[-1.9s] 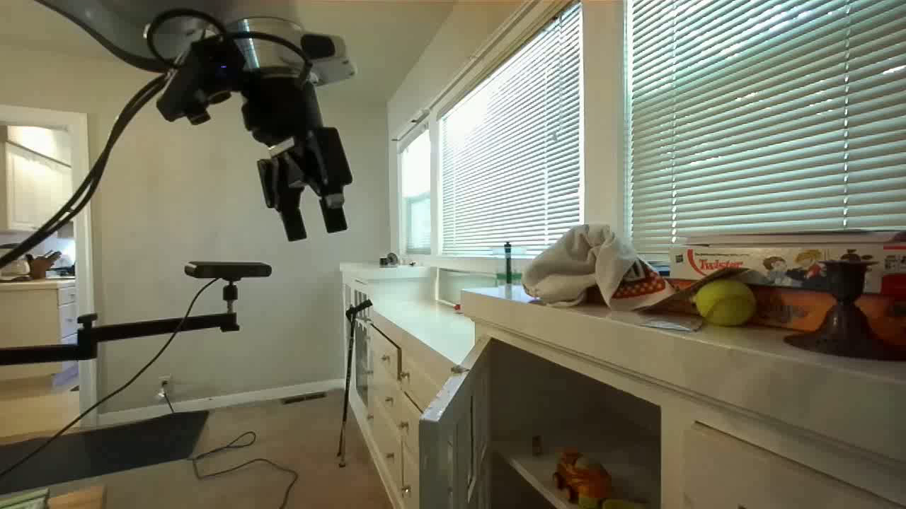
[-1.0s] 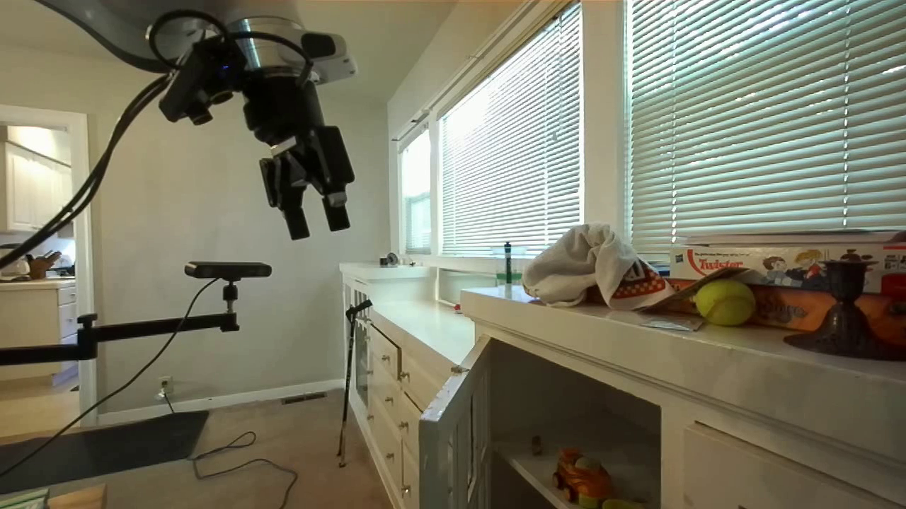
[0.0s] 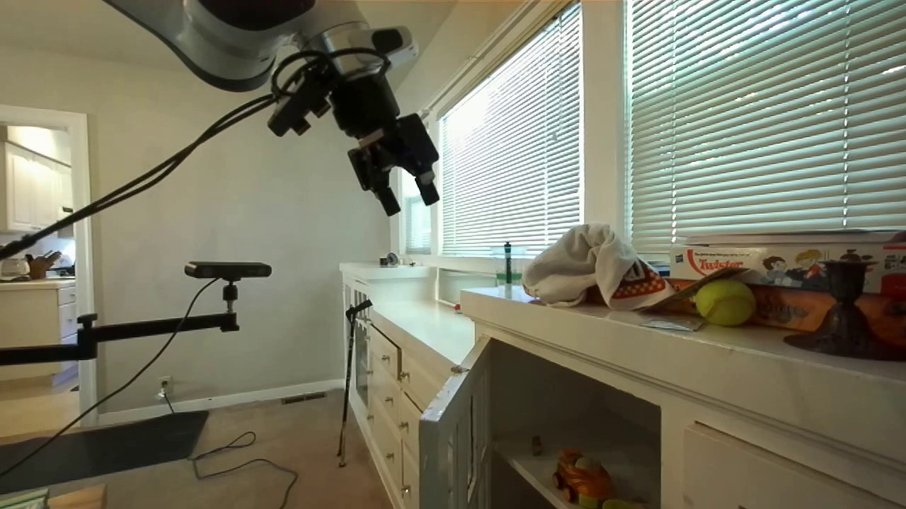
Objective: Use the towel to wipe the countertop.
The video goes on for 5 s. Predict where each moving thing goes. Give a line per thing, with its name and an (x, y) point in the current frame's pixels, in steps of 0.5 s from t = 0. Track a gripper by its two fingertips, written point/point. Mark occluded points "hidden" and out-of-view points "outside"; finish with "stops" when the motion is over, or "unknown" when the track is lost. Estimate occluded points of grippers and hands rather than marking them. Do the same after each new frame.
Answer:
gripper: (433, 203)/(397, 214) (482, 191)/(446, 201) (513, 184)/(479, 195) (525, 188)/(491, 198) (526, 187)/(492, 197) (535, 189)/(500, 198) (564, 203)/(529, 209) (578, 217)/(544, 220) (592, 235)/(558, 238) (599, 256)/(564, 259) (593, 265)/(575, 266)

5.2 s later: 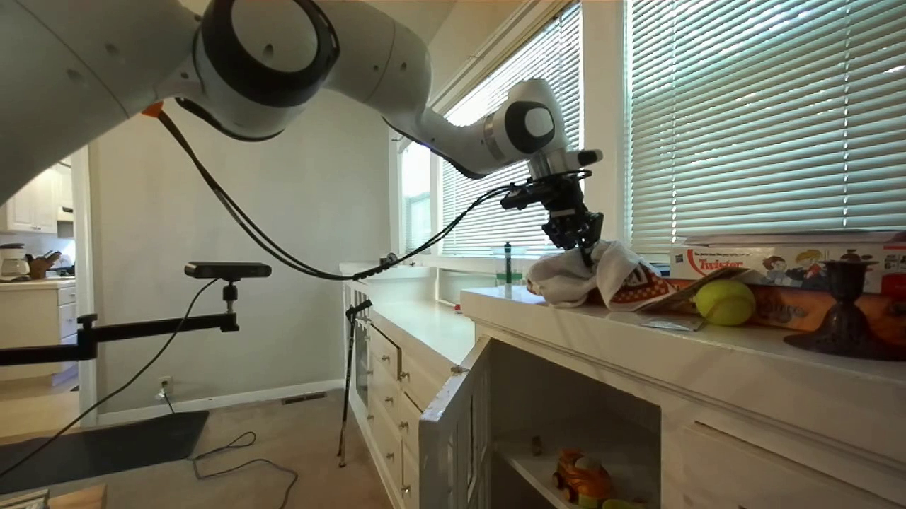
white towel with orange print: (596, 277) (593, 260) (590, 244) (580, 247) (564, 275) (548, 311) (561, 316) (587, 318) (618, 321) (554, 312) (548, 312)
gripper: (590, 264)/(579, 265) (587, 257)/(583, 257) (587, 195)/(583, 196) (582, 184)/(578, 186) (550, 231)/(546, 232) (544, 279)/(540, 279) (551, 294)/(548, 293) (590, 298)/(586, 298) (625, 303)/(622, 302) (548, 294)/(545, 293) (548, 294)/(545, 293)

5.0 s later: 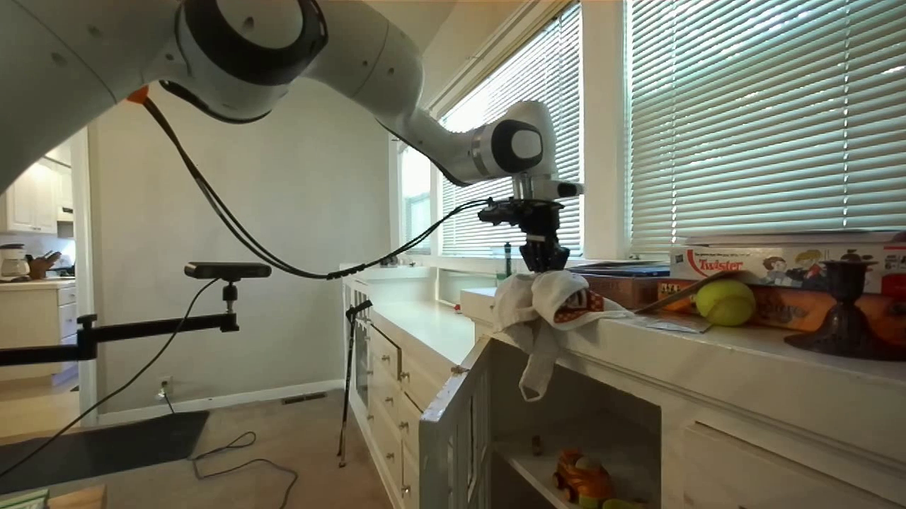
white towel with orange print: (548, 312) (588, 319) (556, 314) (539, 312) (590, 318) (557, 314) (526, 310) (561, 314) (581, 292) (580, 235) (594, 226)
gripper: (548, 294)/(545, 293) (602, 301)/(599, 300) (544, 294)/(541, 293) (530, 292)/(527, 291) (594, 299)/(591, 298) (556, 295)/(553, 294) (515, 290)/(512, 290) (569, 295)/(566, 294) (588, 254)/(584, 253) (582, 176)/(578, 177) (592, 158)/(588, 160)

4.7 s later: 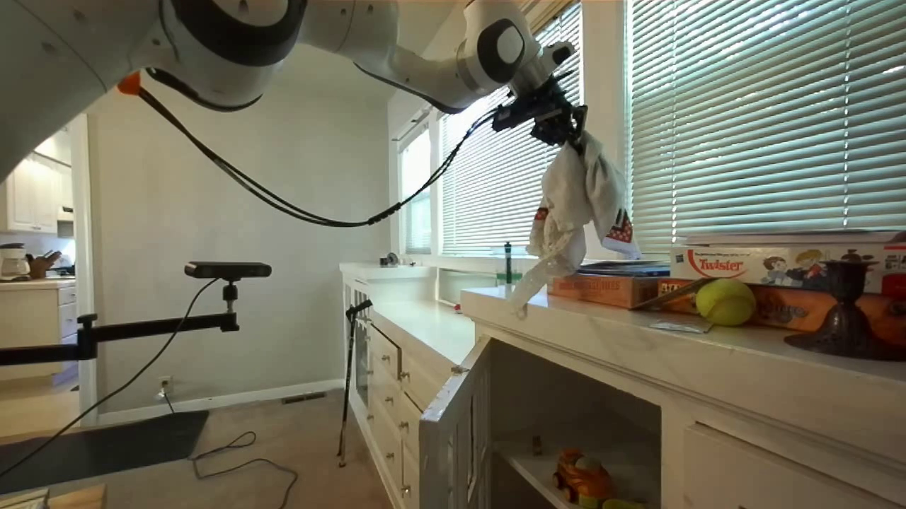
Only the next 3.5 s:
white towel with orange print: (579, 213) (600, 232) (601, 259) (594, 262) stops
gripper: (579, 153)/(575, 155) (603, 186)/(599, 187) (603, 249)/(599, 249) (595, 229)/(577, 231) (571, 173)/(542, 182) (515, 187)/(495, 197) (485, 204)/(462, 215) (465, 212)/(433, 223)

